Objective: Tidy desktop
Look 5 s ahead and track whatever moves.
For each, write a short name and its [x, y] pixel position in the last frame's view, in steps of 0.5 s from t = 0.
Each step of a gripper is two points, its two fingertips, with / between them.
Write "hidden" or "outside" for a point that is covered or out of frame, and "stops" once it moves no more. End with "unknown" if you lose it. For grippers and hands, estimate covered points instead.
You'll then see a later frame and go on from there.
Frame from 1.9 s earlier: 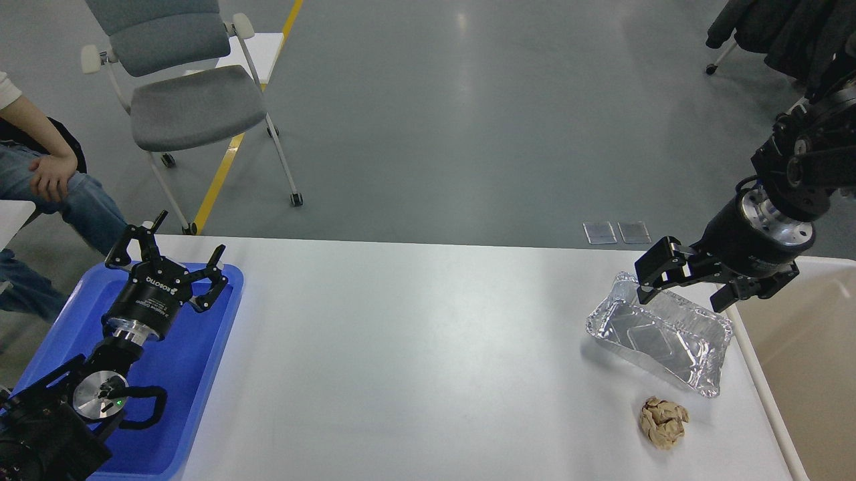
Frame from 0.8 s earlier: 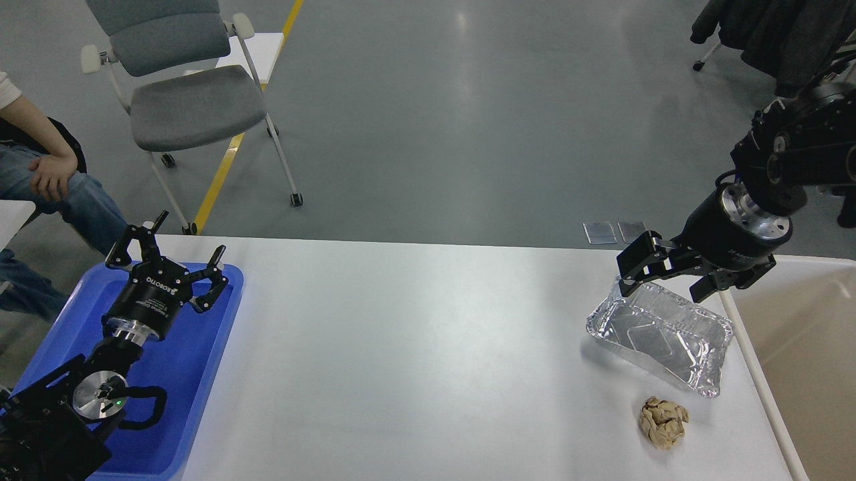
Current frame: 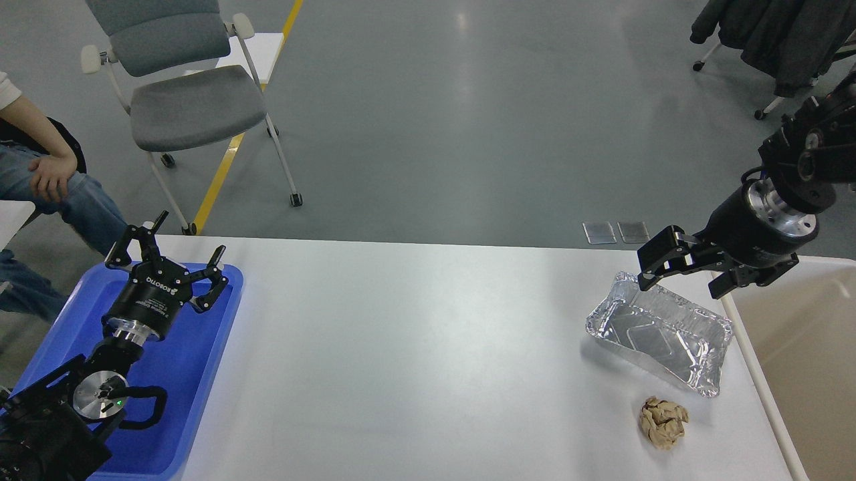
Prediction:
aluminum foil tray: [661, 334] [661, 334] [661, 334] [661, 334] [661, 334] [661, 334] [661, 334] [652, 329] [638, 334] [648, 287] [699, 232]
robot's right gripper: [632, 273]/[695, 281] [663, 270]/[726, 280] [709, 269]/[771, 280] [726, 303]/[786, 315] [713, 336]/[768, 348] [710, 337]/[762, 352] [681, 339]/[718, 351] [687, 352]/[687, 352] [678, 349]/[678, 349] [694, 304]/[694, 304] [750, 250]/[750, 250]

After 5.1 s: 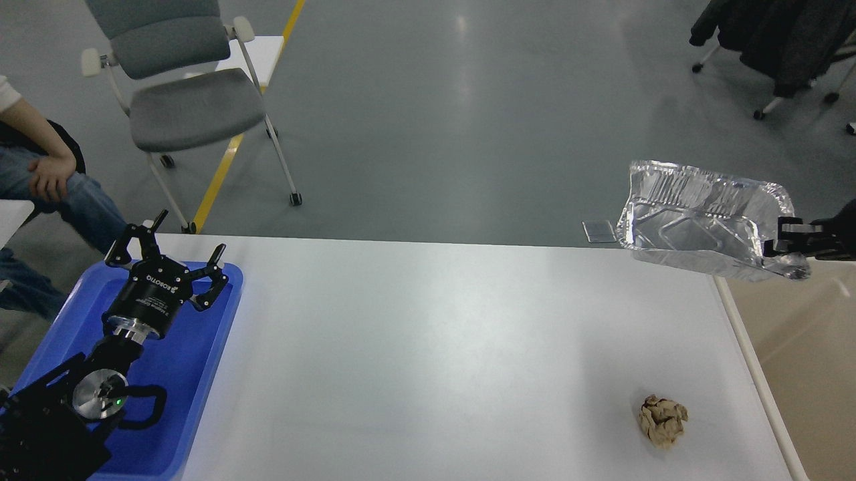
aluminum foil tray: [710, 220] [744, 209] [778, 205] [830, 228] [837, 264] [833, 303] [823, 329] [766, 377] hidden hidden hidden
robot's right gripper: [760, 237]/[760, 237] [798, 209]/[798, 209] [824, 219]/[824, 219] outside outside outside outside outside outside outside outside

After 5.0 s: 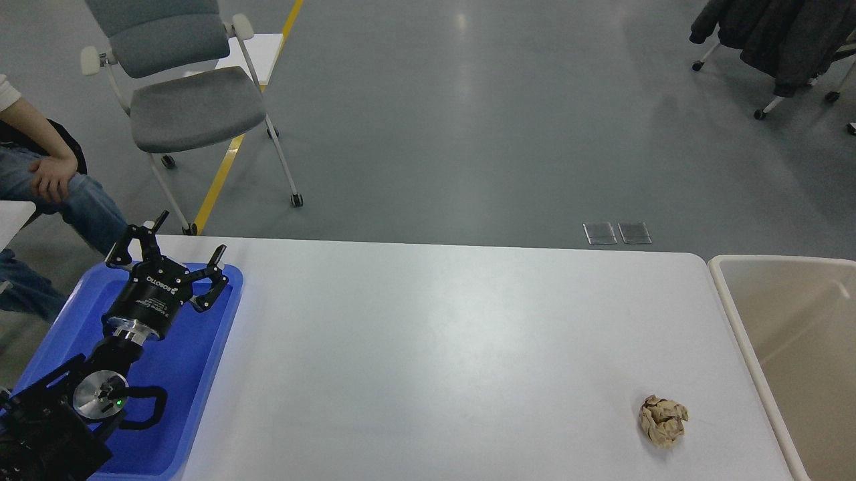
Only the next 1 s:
robot's right gripper: outside [820, 116]/outside [729, 165]/[797, 175]

